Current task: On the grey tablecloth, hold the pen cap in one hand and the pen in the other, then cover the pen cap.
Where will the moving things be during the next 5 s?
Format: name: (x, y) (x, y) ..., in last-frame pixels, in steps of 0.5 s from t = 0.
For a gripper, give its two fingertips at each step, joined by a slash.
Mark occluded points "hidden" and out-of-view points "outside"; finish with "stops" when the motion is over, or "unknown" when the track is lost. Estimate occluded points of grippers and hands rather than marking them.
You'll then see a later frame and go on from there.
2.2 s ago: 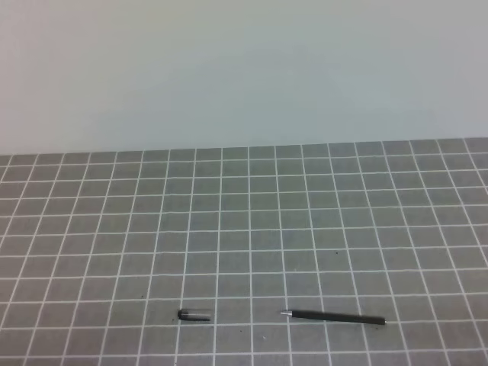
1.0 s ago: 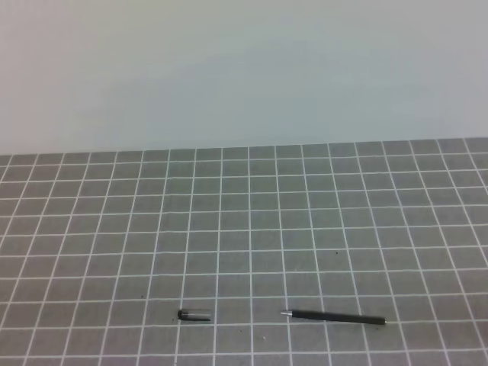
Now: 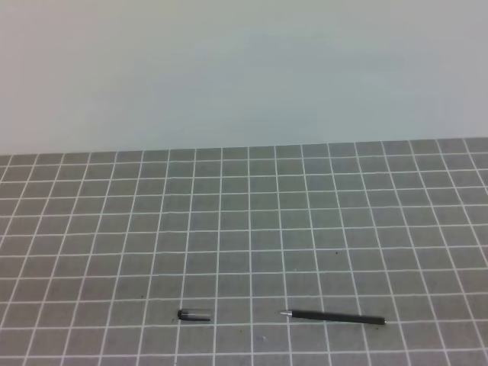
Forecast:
black pen: (334, 317) (334, 317) (334, 317) (334, 317) (334, 317) (334, 316) (333, 314) (339, 311) (325, 280) (344, 262) (368, 246)
left gripper: outside outside (19, 299)/(35, 352) (35, 296)/(46, 340) (40, 298)/(48, 341) (43, 301)/(47, 342) (46, 303)/(45, 343) (52, 278)/(42, 337) (91, 240)/(56, 282) (162, 271)/(128, 296) (173, 301)/(136, 316)
right gripper: outside outside (458, 278)/(468, 293) (380, 309)/(393, 324) (361, 309)/(369, 330) (359, 309)/(367, 333) (363, 310)/(370, 335) (368, 313)/(376, 336) (352, 285)/(351, 299) (364, 265)/(360, 282) (390, 253)/(386, 267)

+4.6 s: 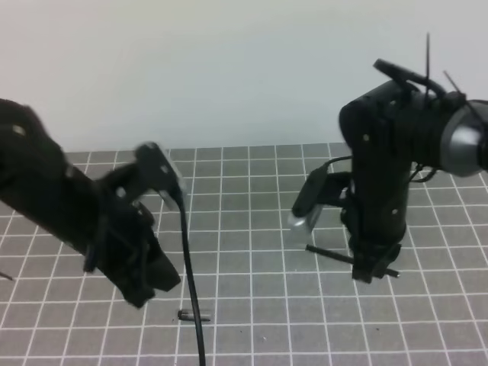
black pen: (349, 259) (372, 243) (372, 243) (372, 243) (357, 228) (348, 244) (316, 305) (273, 362) (268, 362) hidden hidden
clear and black pen cap: (194, 315) (194, 315) (194, 316) (193, 317) hidden hidden hidden (225, 310) (243, 327) (243, 335) (243, 344)
left gripper: (178, 281)/(145, 303) (172, 307)/(134, 319) (180, 311)/(149, 335) (185, 315)/(166, 341) (177, 270)/(164, 283) (160, 235)/(147, 248) (179, 256)/(169, 270) (220, 291)/(211, 308) (238, 307)/(229, 325) (239, 314)/(229, 332) (239, 322)/(230, 340)
right gripper: (368, 262)/(364, 280) (396, 250)/(391, 264) (396, 250)/(391, 263) (396, 249)/(391, 263) (382, 238)/(377, 251) (374, 258)/(369, 272) outside outside outside outside outside

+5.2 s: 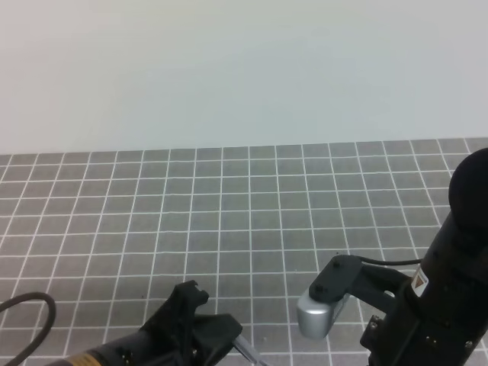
black pen: hidden hidden (256, 363) (252, 364) (254, 363) (258, 363) (259, 362) hidden (238, 364) (235, 362) (226, 362)
clear and black pen cap: (243, 347) (242, 347) (243, 358) (253, 339) (237, 334) (229, 346) (224, 346) (210, 349) (207, 349) (208, 344) (209, 338)
left gripper: (239, 325)/(230, 343) (239, 325)/(230, 344) (249, 341)/(239, 358) (251, 318)/(242, 336) (234, 314)/(225, 332) (226, 325)/(217, 343) (221, 326)/(213, 343) (210, 330)/(201, 348) (205, 329)/(197, 347) (206, 325)/(197, 343) (207, 319)/(198, 338)

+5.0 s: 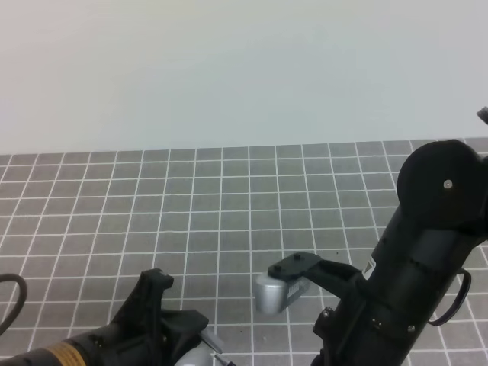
black pen: (226, 362) (242, 363) (236, 364) (234, 364) (238, 364) (234, 363) (232, 363) (231, 364) (230, 364) hidden hidden
clear and black pen cap: (209, 338) (208, 345) (208, 347) (206, 347) (204, 349) (202, 350) (203, 344) (207, 346) (214, 352) (218, 357) (220, 361)
left gripper: (207, 319)/(198, 338) (205, 326)/(197, 344) (205, 328)/(197, 345) (204, 327)/(196, 345) (202, 329)/(193, 347) (200, 331)/(192, 348) (201, 326)/(193, 343) (205, 327)/(197, 345) (214, 333)/(205, 351) (220, 336)/(211, 354) (223, 343)/(214, 360)

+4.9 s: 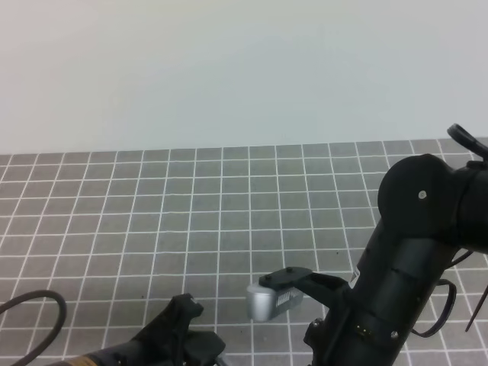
black pen: hidden (228, 364) (228, 363) (226, 363) (242, 360) (266, 275) (273, 268) (272, 285) (260, 294) (251, 299) (251, 299)
clear and black pen cap: (220, 361) (220, 361) (219, 359) (217, 357) (216, 326) (249, 231) (269, 228) (267, 247) (252, 258) (242, 264) (242, 264)
left gripper: (223, 343)/(214, 360) (222, 343)/(214, 360) (221, 341)/(212, 358) (218, 338)/(210, 355) (227, 342)/(217, 360) (206, 299)/(205, 321) (182, 249)/(187, 260) (172, 237)/(179, 245) (151, 221)/(158, 288) (136, 210)/(143, 321) outside
right gripper: outside outside outside outside outside (273, 279)/(274, 294) (269, 285)/(270, 300) (269, 300)/(270, 315) (266, 285)/(268, 313) (273, 254)/(277, 286) (305, 215)/(309, 234)

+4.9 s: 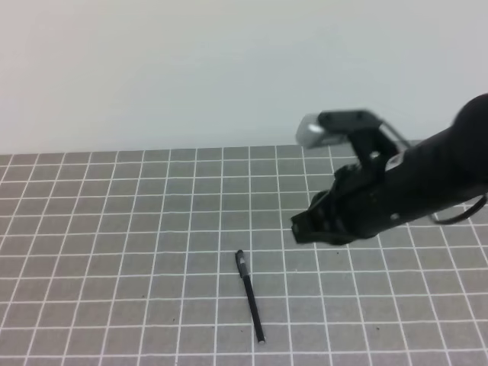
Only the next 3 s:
right gripper: (294, 220)/(297, 240) (348, 191)/(355, 209) outside outside outside outside outside

